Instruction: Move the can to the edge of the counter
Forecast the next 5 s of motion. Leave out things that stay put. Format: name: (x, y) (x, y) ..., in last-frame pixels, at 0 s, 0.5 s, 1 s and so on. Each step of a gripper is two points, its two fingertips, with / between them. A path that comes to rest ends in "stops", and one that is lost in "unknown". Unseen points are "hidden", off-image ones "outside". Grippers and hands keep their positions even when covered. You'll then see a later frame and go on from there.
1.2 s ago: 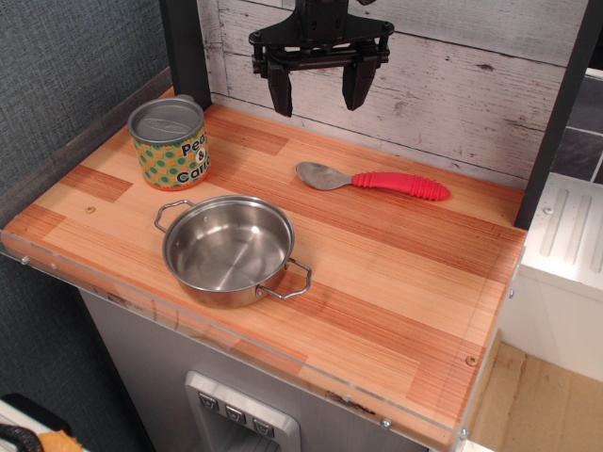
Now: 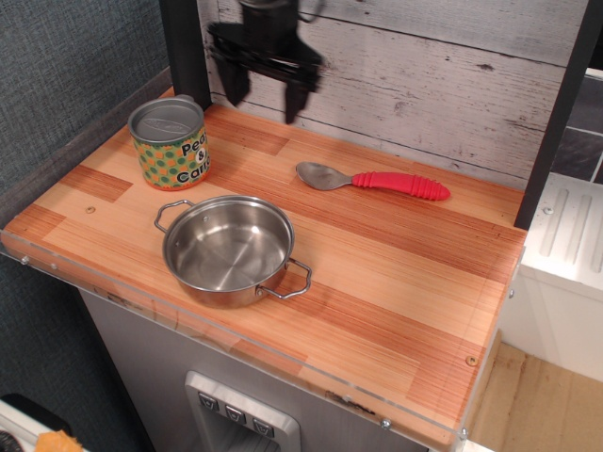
peas and carrots can: (171, 143) (171, 143) (171, 143) (164, 159) (138, 172) (111, 183) (94, 194) (89, 198) stops
black robot gripper: (236, 105)/(289, 122) (213, 102)/(262, 119) (191, 99)/(236, 116) (170, 132)/(216, 152) (135, 141)/(184, 162) (103, 149)/(156, 170) (83, 155)/(138, 177) (80, 143)/(138, 158) (87, 118)/(150, 126) (146, 106)/(216, 110) (227, 159)/(304, 166)

